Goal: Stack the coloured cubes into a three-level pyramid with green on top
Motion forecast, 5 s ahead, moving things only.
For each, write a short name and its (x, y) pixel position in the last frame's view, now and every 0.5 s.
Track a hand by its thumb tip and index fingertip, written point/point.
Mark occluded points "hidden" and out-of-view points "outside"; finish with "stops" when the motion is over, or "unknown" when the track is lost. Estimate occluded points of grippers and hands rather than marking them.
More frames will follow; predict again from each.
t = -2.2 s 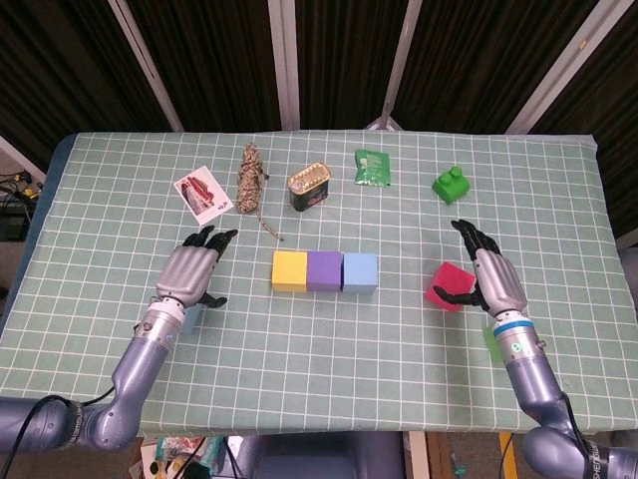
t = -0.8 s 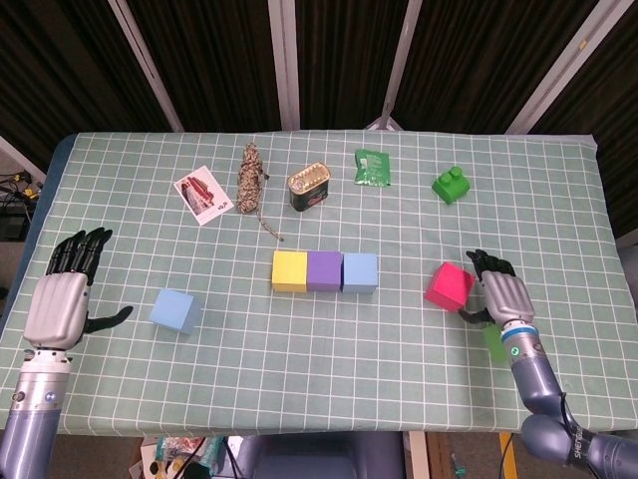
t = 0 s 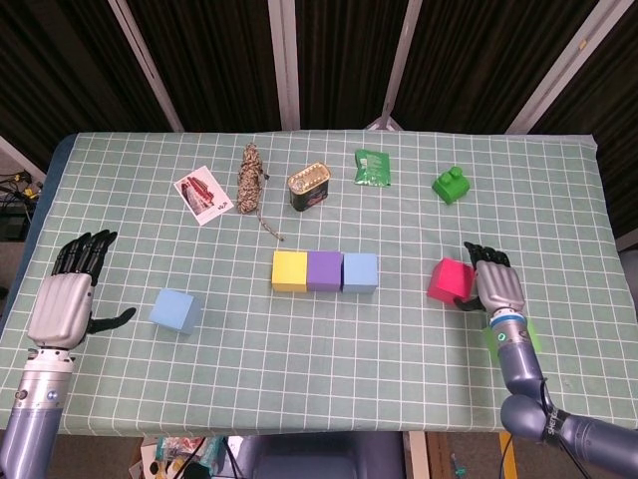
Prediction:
red cube: (451, 281) (452, 279) (452, 279) (448, 277) (434, 262) (394, 252) (356, 254) (348, 257) (344, 260) stops
left hand: (135, 309)/(117, 233) (138, 310)/(120, 234) (139, 311)/(122, 235) (138, 311)/(120, 234) (135, 308)/(115, 231) (129, 305)/(107, 227) (125, 305)/(102, 226) stops
right hand: (455, 299)/(465, 242) (453, 296)/(463, 241) (447, 297)/(457, 241) (444, 291)/(456, 232) (431, 278)/(438, 214) (393, 270)/(388, 203) (354, 272)/(343, 205) (345, 275)/(336, 208) (342, 280)/(335, 211) (336, 279)/(331, 211) (335, 276)/(331, 210)

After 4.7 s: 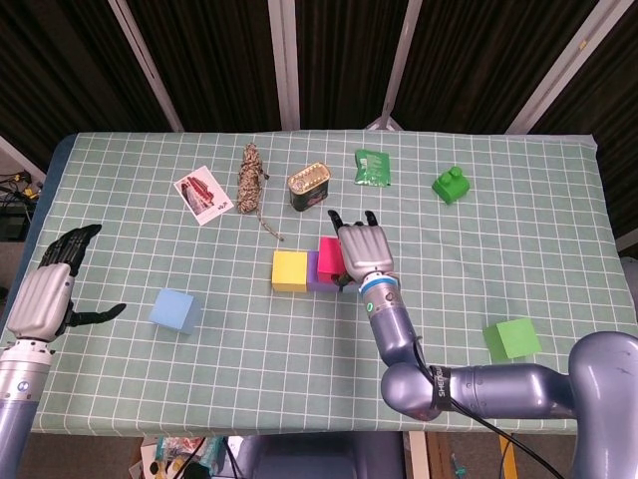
left hand: (125, 305)/(101, 226) (125, 305)/(101, 226) (125, 304)/(101, 225) (126, 305)/(103, 226) (127, 305)/(104, 227) (128, 305)/(104, 227) (128, 305)/(104, 227) (127, 305)/(104, 226) (126, 305)/(102, 225) (125, 305)/(102, 225) (140, 305)/(128, 227)
right hand: (333, 277)/(329, 211) (337, 275)/(332, 210) (334, 277)/(329, 212) (337, 274)/(331, 209) (338, 276)/(332, 210) (340, 277)/(333, 212) (342, 279)/(335, 214) (343, 282)/(335, 219) (347, 286)/(337, 224) (386, 289)/(382, 224) (436, 299)/(442, 232)

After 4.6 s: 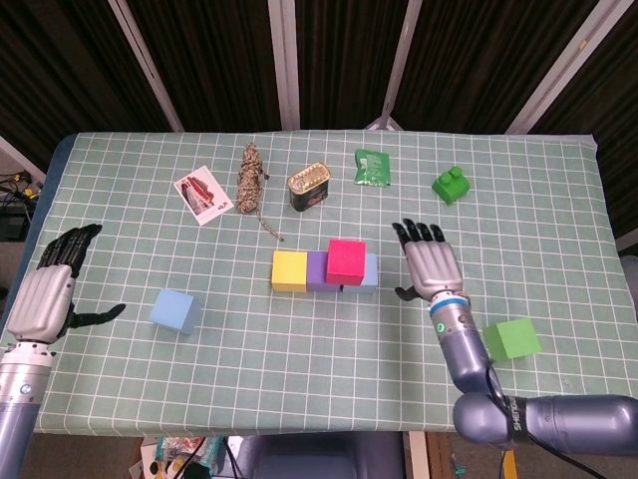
light blue cube: (174, 311) (174, 311) (174, 311) (174, 311) (174, 311) (174, 311) (175, 311) (179, 308) (196, 289) (236, 266) (273, 252)
left hand: (125, 305)/(102, 226) (144, 305)/(134, 227) (165, 312)/(171, 238) (170, 318)/(183, 248) (165, 322)/(184, 256) (165, 327)/(189, 264) (167, 330)/(193, 270) (171, 324)/(193, 267) (189, 305)/(206, 245) (229, 281)/(247, 221) (267, 267)/(284, 206)
right hand: (396, 289)/(393, 224) (446, 301)/(455, 234) (467, 303)/(481, 236) (469, 301)/(484, 234) (468, 303)/(484, 236) (466, 304)/(482, 238) stops

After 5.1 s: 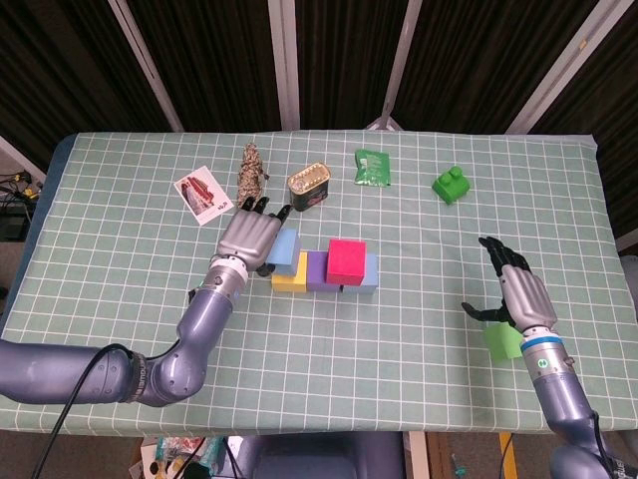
light blue cube: (279, 251) (287, 255) (297, 258) (303, 259) stops
left hand: (274, 266)/(290, 206) (285, 270)/(303, 211) (295, 273)/(313, 213) (301, 275)/(319, 215) (303, 275)/(321, 214) (307, 276)/(325, 216) (307, 275)/(325, 215) (305, 275)/(323, 215) stops

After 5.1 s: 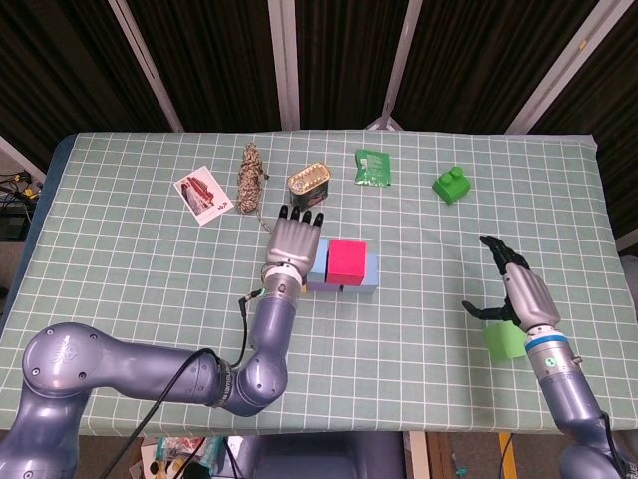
green cube: (511, 339) (511, 339) (511, 339) (511, 339) (511, 339) (511, 339) (511, 339) (511, 339) (500, 335) (492, 319) (478, 303)
left hand: (304, 280)/(321, 213) (302, 277)/(318, 205) (238, 284)/(248, 206) (173, 310)/(167, 233) (144, 318)/(132, 239) (146, 322)/(135, 242) (152, 325)/(142, 245) stops
right hand: (462, 302)/(480, 237) (464, 302)/(481, 237) (467, 307)/(480, 243) (462, 318)/(470, 254) (466, 332)/(466, 267) (500, 351)/(488, 285) (505, 363)/(489, 300) (503, 360)/(487, 300) (492, 355)/(482, 291) (481, 337)/(479, 275) (465, 318)/(470, 258)

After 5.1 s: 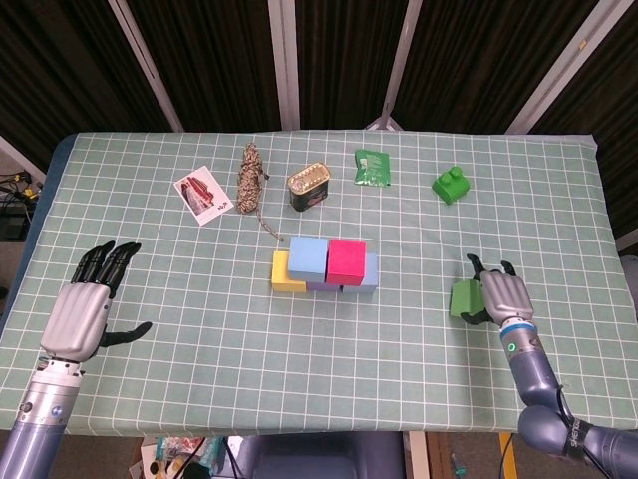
green cube: (475, 299) (473, 296) (473, 296) (473, 296) (470, 291) (465, 254) (412, 239) (362, 237) (334, 244) (325, 247) (316, 249)
left hand: (152, 323)/(141, 244) (152, 325)/(142, 246) (154, 326)/(145, 247) (155, 326)/(147, 248) (155, 326)/(145, 247) (149, 321)/(137, 242) (139, 316)/(124, 235) (131, 312)/(113, 230) (127, 310)/(108, 228) stops
right hand: (462, 314)/(468, 254) (463, 316)/(468, 257) (468, 318)/(471, 259) (473, 314)/(475, 256) (471, 307)/(473, 248) (467, 273)/(467, 205) (415, 258)/(411, 187) (365, 256)/(358, 184) (334, 264)/(329, 192) (324, 264)/(327, 194) (315, 265)/(320, 196)

